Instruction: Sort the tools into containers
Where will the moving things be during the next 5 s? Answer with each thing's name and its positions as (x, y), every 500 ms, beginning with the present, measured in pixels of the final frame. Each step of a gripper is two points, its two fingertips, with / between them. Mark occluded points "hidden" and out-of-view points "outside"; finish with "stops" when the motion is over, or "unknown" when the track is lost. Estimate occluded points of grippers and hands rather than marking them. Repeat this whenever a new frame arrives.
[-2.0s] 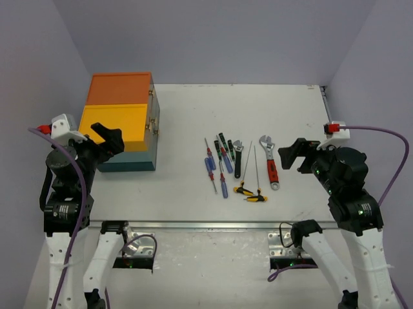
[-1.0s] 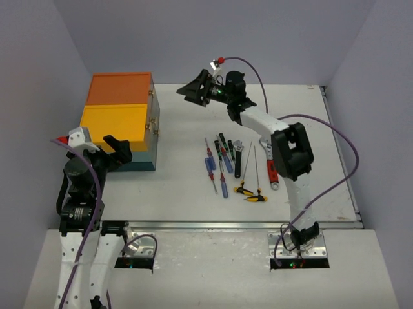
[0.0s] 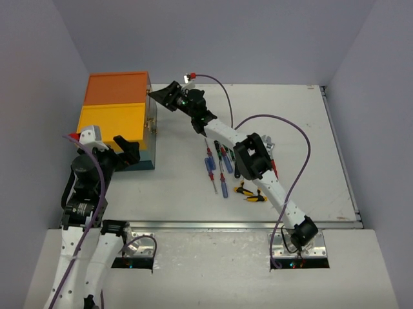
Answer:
clear drawer of orange box: (135, 93) (135, 93) (135, 93) (135, 93) (140, 93) (156, 94) (165, 95) stops
robot's left gripper: (114, 147)/(137, 143) (117, 146)/(141, 142) (118, 146)/(141, 142) (120, 146)/(144, 143) (123, 146)/(146, 144) (121, 146)/(144, 144) stops
robot's right gripper: (149, 93)/(155, 98) (150, 90)/(153, 93) (150, 89)/(153, 94) (147, 91)/(149, 95) (153, 92)/(153, 94) (175, 94)/(176, 96) (187, 97)/(192, 107) (216, 107)/(229, 111) (226, 145)/(231, 144) (232, 149)/(235, 148) (229, 149)/(232, 149)

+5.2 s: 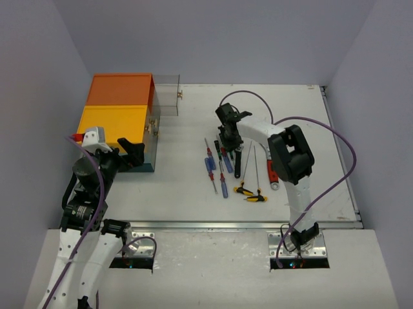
black and green precision screwdriver: (232, 151) (217, 114) (185, 80) (167, 81) (165, 90) (165, 95) stops
robot's right gripper: (231, 149)/(231, 149) (221, 110)/(222, 110) (178, 68)/(179, 68) (164, 73)/(165, 73) (161, 91)/(174, 85) (245, 123)/(249, 123) (247, 158)/(249, 158) (239, 162)/(242, 162) (236, 161)/(238, 161) (237, 156)/(238, 156) (235, 158)/(236, 158)

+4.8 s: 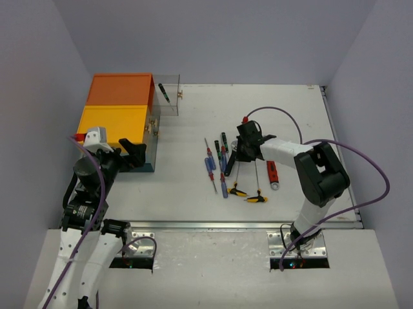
black and green precision screwdriver: hidden hidden hidden (226, 158) (229, 158) (234, 153) (235, 141) (170, 66) (165, 93) (169, 97) (169, 98)
black and green precision screwdriver: (219, 153) (217, 153) (215, 152) (211, 151) (208, 150) stops
blue and red screwdriver: (210, 156) (210, 156) (209, 156) (206, 156) (203, 155) stops
blue and red screwdriver: (223, 154) (221, 153) (220, 152) (217, 150) (214, 148) stops
black-handled adjustable wrench: (232, 158) (228, 156) (226, 156) (223, 154) stops
robot's right gripper: (237, 159)/(238, 159) (232, 158)/(234, 158) (229, 157)/(231, 157) (224, 155)/(229, 156) (228, 154)/(230, 154) (234, 157)/(234, 157) (233, 134)/(234, 134) (167, 66)/(167, 65) (157, 86)/(167, 80) (218, 108)/(234, 108) (221, 130)/(226, 130)

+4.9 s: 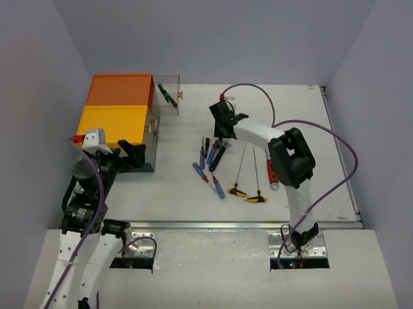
black and green precision screwdriver: (220, 141) (220, 141) (219, 141) (219, 141) (220, 140) (211, 112) (182, 68) (167, 81) (161, 92) stops
robot's right gripper: (221, 132)/(227, 133) (223, 128)/(225, 128) (220, 131)/(223, 131) (221, 131)/(224, 132) (224, 133)/(225, 133) (223, 106)/(225, 106) (178, 48)/(180, 48) (154, 67)/(155, 66) (160, 83)/(180, 74) (212, 120)/(220, 119) (210, 136)/(215, 136)

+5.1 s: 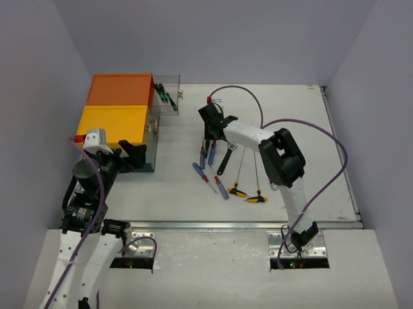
clear drawer of orange box: (165, 95) (165, 95) (165, 95) (165, 95) (165, 95) (165, 95) (165, 95) (165, 95) (159, 95) (145, 95) (138, 95)
black and green precision screwdriver: (170, 100) (170, 100) (170, 100) (170, 100) (170, 100) (170, 100) (170, 100) (170, 100) (164, 100) (150, 100) hidden
black and green precision screwdriver: (206, 150) (207, 151) (209, 153) (209, 131) (197, 110) (176, 100) (158, 91) (170, 93) (176, 95) hidden hidden
blue and red screwdriver: (213, 149) (215, 150) (219, 151) stops
robot's right gripper: (209, 135)/(214, 135) (207, 137)/(210, 138) (209, 141)/(211, 141) (214, 128)/(216, 128) (178, 63)/(179, 63) (152, 64)/(153, 63) (157, 82)/(171, 73) (199, 69)/(199, 69) (174, 110)/(174, 110) (163, 97)/(163, 97) (150, 102)/(150, 102)

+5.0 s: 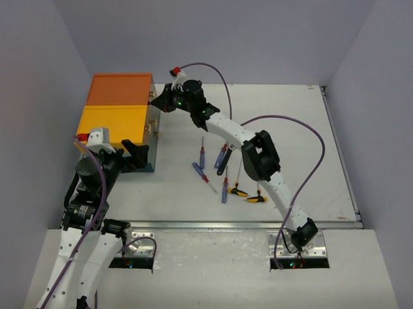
clear drawer of yellow box: (133, 128) (133, 128) (133, 128) (133, 128) (135, 128) (146, 129) (157, 129) stops
blue and red screwdriver: (204, 176) (204, 176) (204, 176) (204, 176) (204, 176) (204, 176) (204, 176) (204, 176) (206, 175) (204, 175) (170, 111)
robot's right gripper: (151, 102)/(151, 102) (167, 120)/(169, 120) (148, 114)/(154, 114) (149, 128)/(154, 129) (146, 126)/(149, 127) (163, 125)/(164, 126) (191, 137)/(199, 140) (199, 166)/(208, 162) (206, 176)/(208, 175) (208, 179)/(210, 178) (172, 111)/(174, 110)

